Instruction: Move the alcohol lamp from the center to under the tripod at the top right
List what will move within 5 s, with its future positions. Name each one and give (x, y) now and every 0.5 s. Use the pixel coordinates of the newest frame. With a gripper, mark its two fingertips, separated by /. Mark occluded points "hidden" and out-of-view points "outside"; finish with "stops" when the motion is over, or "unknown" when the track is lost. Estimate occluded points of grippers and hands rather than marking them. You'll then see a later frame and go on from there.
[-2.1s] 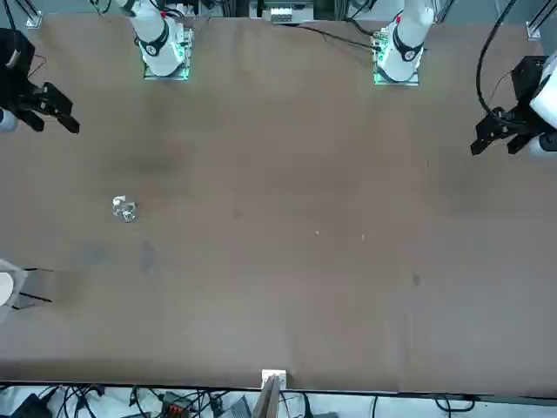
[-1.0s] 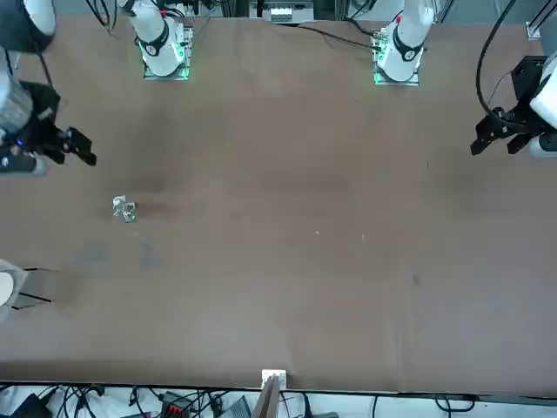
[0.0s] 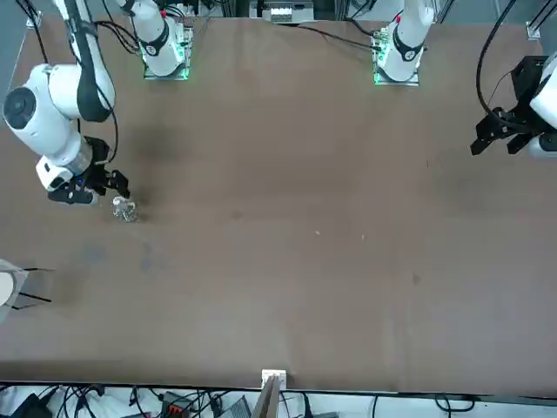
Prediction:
clear glass alcohol lamp: (124, 210) (124, 210) (124, 210) (124, 210) (123, 210) (121, 210) (92, 223) (67, 236) (55, 252) (50, 259) (49, 262)
left gripper: (128, 196)/(104, 194) (131, 207)/(111, 205) (131, 209)/(114, 207) (131, 209)/(117, 207) (128, 209)/(118, 207) (124, 208)/(116, 206) (94, 222)/(86, 219) (67, 236)/(61, 233) (55, 253)/(49, 250) (51, 260)/(45, 257) (50, 263)/(44, 260)

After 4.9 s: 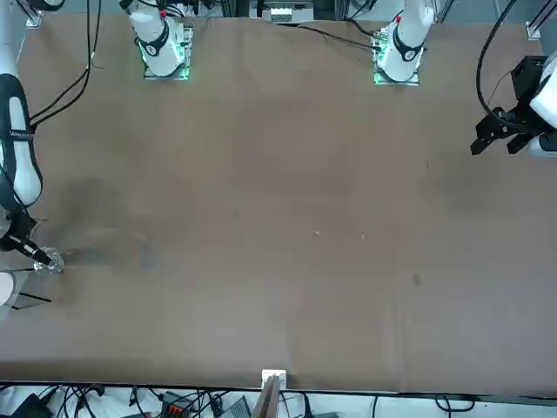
clear glass alcohol lamp: (49, 261) (48, 264) (47, 266) (47, 266) (47, 266) (47, 266) (47, 266) (46, 268) (44, 273) (40, 279) (34, 286)
left gripper: (50, 262)/(44, 259) (50, 263)/(44, 261) (50, 262)/(44, 259) (64, 246)/(57, 245) (75, 238)/(69, 237) (70, 240)/(64, 239) (64, 249)/(58, 247) (64, 256)/(57, 256) (62, 262)/(56, 262) (60, 270)/(54, 269) (53, 278)/(47, 276)

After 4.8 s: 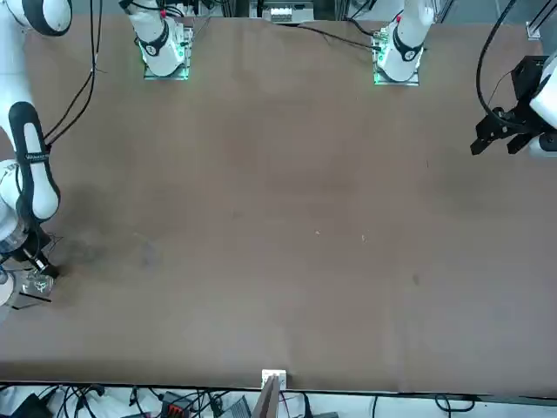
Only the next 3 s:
clear glass alcohol lamp: (37, 283) (30, 290) stops
left gripper: (57, 276)/(51, 274) (49, 280)/(43, 279) (48, 282)/(42, 280) (57, 280)/(51, 279) (51, 248)/(41, 247) (52, 207)/(42, 206) (58, 165)/(50, 165)

